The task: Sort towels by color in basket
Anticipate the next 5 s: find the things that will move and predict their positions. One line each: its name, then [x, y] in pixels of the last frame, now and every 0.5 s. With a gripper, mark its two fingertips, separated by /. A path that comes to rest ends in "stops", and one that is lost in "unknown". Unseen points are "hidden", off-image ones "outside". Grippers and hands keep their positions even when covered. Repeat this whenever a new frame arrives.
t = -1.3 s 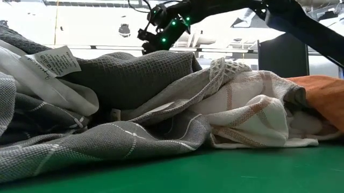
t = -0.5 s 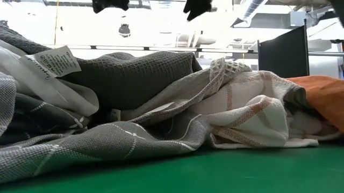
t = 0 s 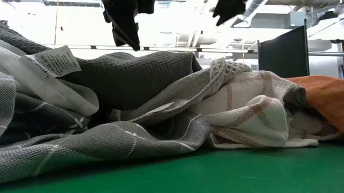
dark gray waffle towel: [110, 78] [110, 78] [110, 78] [110, 79] [114, 69] [118, 60] [124, 38] [90, 24] [91, 26] [88, 48] [87, 60]
robot's left gripper: [135, 37]/[135, 32] [137, 37]/[135, 29] [138, 40]/[138, 40] [144, 27]/[144, 21] [125, 85]/[122, 74] [147, 22]/[147, 21] outside outside outside [87, 32]/[87, 32] [84, 51]/[84, 51]
robot's right gripper: [212, 19]/[216, 27] [230, 21]/[234, 31] [248, 20]/[252, 27] [248, 20]/[251, 27] [244, 18]/[248, 26] [241, 20]/[245, 26] [230, 19]/[236, 25] [226, 18]/[232, 24] [226, 18]/[232, 23] [226, 16]/[231, 23] [220, 17]/[225, 24]

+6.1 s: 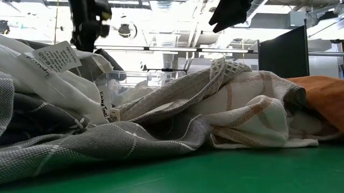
robot's left gripper: [87, 61]/[91, 58] [110, 49]/[113, 43] [107, 63]/[108, 63] [79, 56]/[79, 56] [76, 97]/[76, 97] [78, 75]/[80, 75] [77, 72]/[76, 69] [76, 102]/[76, 104] [82, 72]/[81, 74] [80, 97]/[80, 100] [82, 78]/[82, 80]
robot's right gripper: [208, 26]/[213, 33] [205, 24]/[210, 31] [205, 22]/[210, 30] [205, 21]/[210, 29] [202, 13]/[206, 23] [202, 13]/[206, 23] [201, 12]/[206, 23] [201, 6]/[206, 19] stops

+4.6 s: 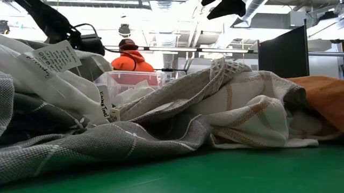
orange towel: [318, 100] [318, 100] [318, 100] [318, 100] [316, 98] [270, 64] [209, 33] [157, 40] [147, 32] [116, 33] [86, 33]
robot's left gripper: [77, 102]/[76, 104] [81, 70]/[81, 73] [93, 46]/[95, 43] [102, 25]/[104, 21] [111, 2]/outside outside outside outside outside outside [104, 10]/[104, 10]
robot's right gripper: [201, 5]/[207, 19] [201, 6]/[207, 19] [217, 44]/[220, 54] [303, 77]/[288, 88] [321, 107]/[319, 108] outside outside outside outside outside [167, 3]/[171, 15]

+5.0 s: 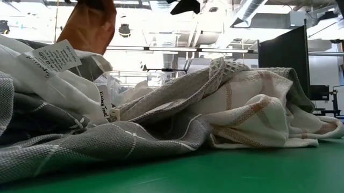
orange towel: [86, 33] [66, 36] [88, 40] [100, 51] [90, 63] hidden hidden hidden [89, 74] hidden hidden
robot's left gripper: [104, 10]/[104, 10] [78, 33]/[78, 33] [98, 29]/[98, 29] [121, 27]/[121, 27] [85, 67]/[85, 67] [68, 93]/[71, 94] [68, 92]/[74, 96] [77, 65]/[82, 67] [74, 63]/[81, 65] [68, 77]/[72, 79] [79, 48]/[82, 47]
robot's right gripper: [167, 3]/[171, 15] [171, 5]/[175, 16] [168, 1]/[172, 13] outside/[172, 8] outside outside outside outside outside stops

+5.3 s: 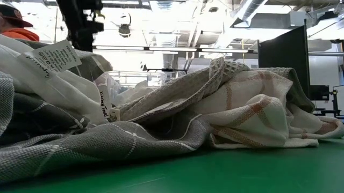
gray checked towel: [86, 137] [86, 137] [86, 137] [86, 137] [86, 137] [89, 136] [92, 90] [100, 61] [105, 50] [114, 47] [126, 49]
white towel: [46, 83] [46, 83] [46, 83] [46, 83] [46, 83] [48, 83] [46, 69] [65, 99] [73, 114] [63, 113] [54, 110]
beige waffle towel: [188, 91] [188, 91] [188, 91] [188, 91] [188, 91] [188, 91] [191, 64] [188, 67] [187, 70] [198, 70] [193, 73]
robot's left gripper: [89, 60]/[92, 59] [81, 99]/[85, 100] [93, 56]/[96, 53] [96, 26]/[94, 17] outside [89, 1]/outside outside outside outside outside outside
robot's right gripper: outside outside outside [194, 18]/[194, 33] [125, 64]/[140, 79] [122, 122]/[130, 122] [125, 15]/[125, 15] outside outside outside outside

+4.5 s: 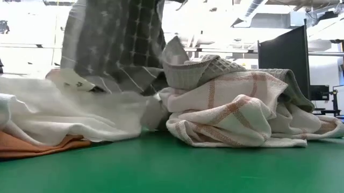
gray checked towel: [114, 47] [126, 49] [103, 38] [80, 26] [68, 35] [75, 35] [94, 40] [103, 37] [103, 40] [97, 46] [90, 53]
white towel: [63, 113] [54, 110] stops
beige waffle towel: [198, 70] [193, 73] [186, 79] [178, 85] stops
robot's left gripper: outside outside outside outside outside [100, 9]/[100, 9] [122, 15]/[122, 15] outside outside [117, 24]/[117, 24] [87, 53]/[87, 53]

